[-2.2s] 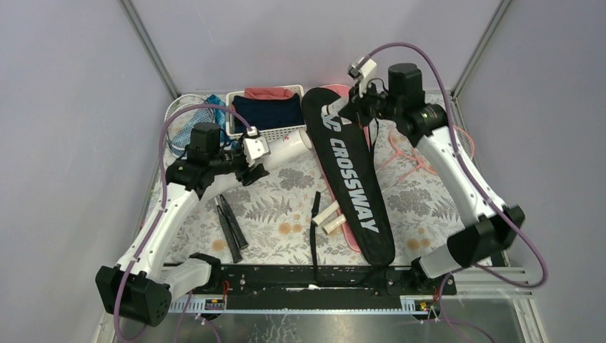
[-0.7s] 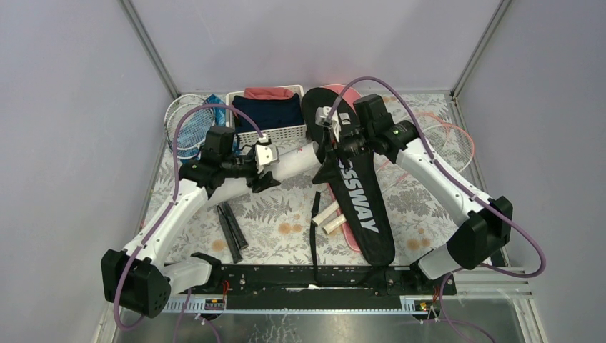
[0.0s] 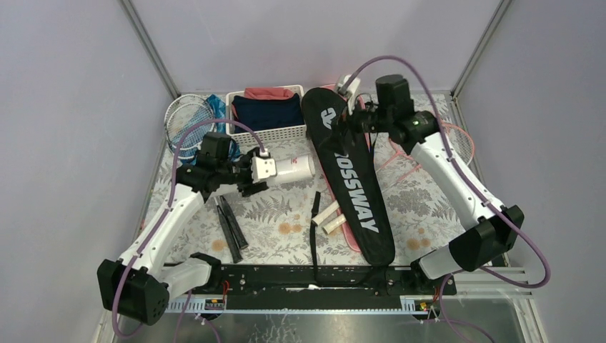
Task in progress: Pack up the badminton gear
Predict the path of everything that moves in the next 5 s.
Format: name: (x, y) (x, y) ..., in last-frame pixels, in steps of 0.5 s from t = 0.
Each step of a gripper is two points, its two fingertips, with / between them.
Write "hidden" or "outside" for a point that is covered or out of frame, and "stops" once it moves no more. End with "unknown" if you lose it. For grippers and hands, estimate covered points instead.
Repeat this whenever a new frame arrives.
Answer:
white shuttlecock tube: (258, 176) (250, 194) (239, 181) (232, 166) (237, 150) (269, 142) (284, 142) (290, 145) (297, 148) (317, 149) (332, 151)
robot's left gripper: (269, 168)/(271, 188) (263, 196)/(261, 218) (250, 169)/(257, 189) (234, 155)/(247, 172) (244, 130)/(259, 140) (280, 121)/(286, 122) (296, 120)/(297, 124) (301, 123)/(301, 128) (292, 118)/(293, 125) (250, 94)/(268, 106) (226, 124)/(245, 138)
robot's right gripper: (319, 147)/(330, 126) (284, 120)/(297, 103) (249, 140)/(260, 126) (249, 141)/(258, 127) (294, 135)/(305, 126) (297, 137)/(302, 128) (292, 153)/(298, 143) (287, 158)/(291, 147) (295, 155)/(298, 148) (314, 162)/(321, 150) (332, 167)/(341, 152)

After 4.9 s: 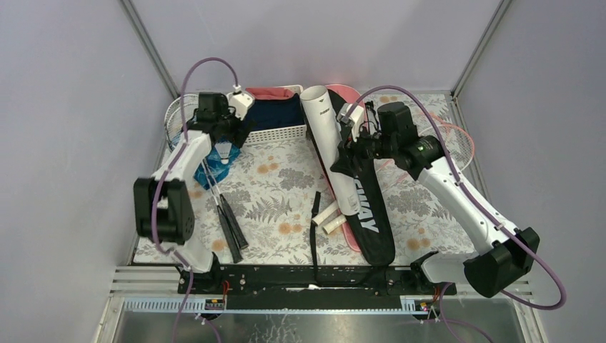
white shuttlecock tube: (331, 151) (337, 155) (337, 157) (339, 164) (340, 172) (339, 179) (341, 181) stops
white shuttlecock: (223, 152) (223, 152) (224, 149) (232, 134) (252, 124) (284, 122) (280, 123) (278, 128) hidden hidden hidden
robot's left gripper: (227, 122)/(246, 136) (224, 135)/(236, 148) (224, 146)/(227, 151) (232, 146)/(232, 146) (254, 120)/(254, 120) (291, 130)/(291, 130) (282, 126)/(282, 126) (284, 137)/(284, 137) (292, 148)/(292, 148) (292, 148)/(294, 153) (285, 138)/(289, 151)
robot's right gripper: (331, 167)/(339, 152) (336, 172)/(344, 156) (336, 173)/(344, 158) (341, 176)/(348, 159) (344, 187)/(349, 170) (342, 192)/(346, 175) stops

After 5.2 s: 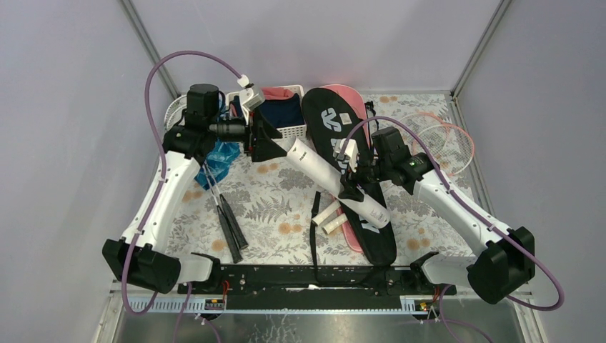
white shuttlecock tube: (338, 183) (338, 183) (338, 181) (338, 180) (342, 178) (347, 184) (355, 167) (369, 157) (370, 161) (370, 161) (365, 170)
translucent tube lid: (302, 216) (302, 216) (302, 216) (302, 216) (302, 216) (302, 216) (302, 216) (302, 216) (302, 216) (302, 216) (302, 195)
robot's left gripper: (284, 136)/(288, 152) (292, 144)/(296, 162) (301, 161)/(302, 169) (305, 168)/(305, 168) (307, 166)/(307, 166) (290, 135)/(295, 159) (279, 162)/(283, 187) (292, 202)/(291, 220) (294, 208)/(291, 222) (293, 213)/(292, 220) (286, 204)/(286, 204)
robot's right gripper: (339, 195)/(343, 178) (339, 195)/(343, 178) (338, 195)/(342, 178) (333, 192)/(339, 167) (324, 192)/(328, 170) (332, 192)/(337, 174) (340, 172)/(349, 156) (353, 156)/(367, 144) (355, 160)/(368, 148) stops

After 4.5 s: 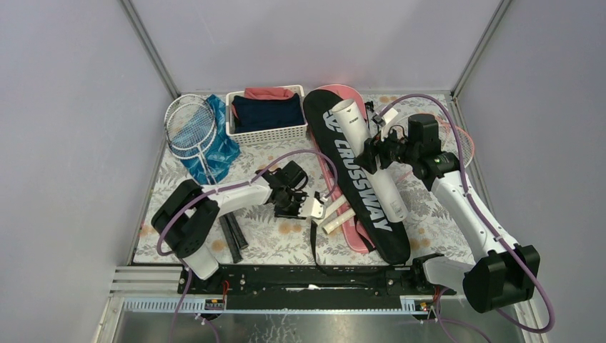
white shuttlecock tube: (370, 161) (365, 170) (359, 179) (355, 187) (355, 189) (356, 191) stops
translucent tube lid: (302, 216) (302, 194) (301, 172) (301, 154) (301, 157) (302, 159) (304, 163) stops
robot's left gripper: (293, 214)/(292, 219) (285, 201)/(285, 201) (286, 148)/(286, 148) (304, 168)/(304, 168) (306, 172)/(306, 172) (307, 173)/(307, 173) (307, 177)/(307, 177) (308, 182)/(308, 182) (305, 173)/(303, 187) stops
robot's right gripper: (355, 160)/(367, 148) (354, 164)/(366, 150) (350, 183)/(356, 166) (342, 197)/(344, 178) (342, 199)/(343, 181) (341, 200)/(343, 182) (341, 203)/(342, 185) stops

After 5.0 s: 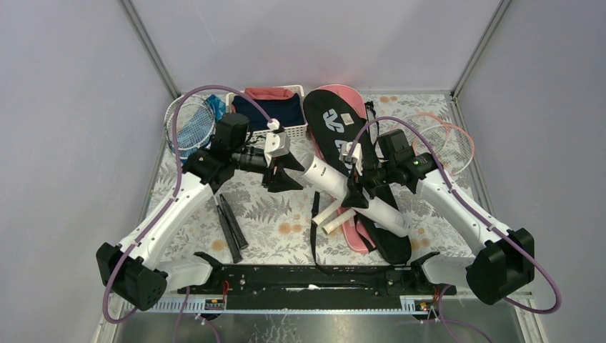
white shuttlecock tube: (356, 195) (356, 195) (355, 193) (355, 192) (356, 193) (359, 195) (361, 184) (362, 164) (410, 169) (463, 194) (475, 205)
translucent tube lid: (307, 166) (307, 169) (307, 171) (307, 171) (308, 171) (310, 169) (315, 150) (324, 116) (388, 114) (455, 137) hidden
robot's left gripper: (308, 173)/(306, 189) (307, 169)/(305, 191) (292, 159)/(291, 188) (299, 172)/(295, 199) (304, 173)/(299, 198) (311, 177)/(306, 200) (292, 142)/(296, 173) (243, 91)/(269, 111) (264, 116)/(283, 137) (290, 137)/(304, 162) (294, 144)/(306, 169)
robot's right gripper: (341, 204)/(343, 187) (342, 203)/(344, 185) (345, 206)/(346, 187) (344, 204)/(345, 185) (344, 204)/(344, 185) (346, 209)/(347, 191) (344, 189)/(349, 171) (330, 153)/(342, 141) (402, 164)/(421, 158) (454, 186)/(474, 188) (456, 190)/(483, 195)

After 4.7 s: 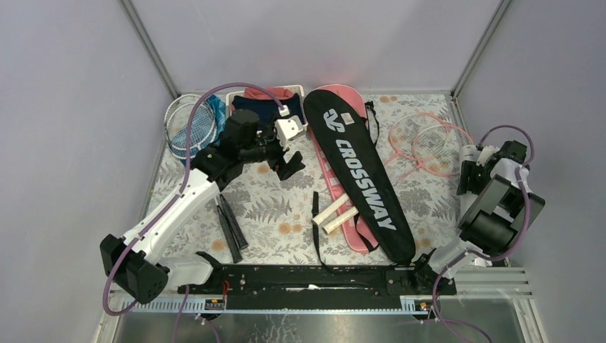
black Crossway racket bag: (359, 172) (359, 172) (359, 172) (359, 172) (359, 172) (361, 158) (358, 135) (328, 174) (324, 177) (326, 174) (331, 169)
robot's left gripper: (294, 140)/(307, 166) (297, 146)/(308, 171) (292, 142)/(308, 163) (278, 135)/(296, 152) (277, 135)/(296, 152) (275, 126)/(294, 144) (286, 117)/(306, 129) (296, 127)/(316, 129) (290, 141)/(310, 135) (303, 143)/(316, 138) (319, 134)/(319, 134)
robot's right gripper: (459, 193)/(478, 197) (456, 178)/(482, 184) (406, 153)/(428, 149) (371, 153)/(387, 149) (370, 157)/(376, 156) (373, 136)/(373, 136) (361, 118)/(361, 118) (332, 150)/(332, 150) (323, 151)/(323, 151) (316, 154)/(316, 154) (317, 153)/(319, 152)

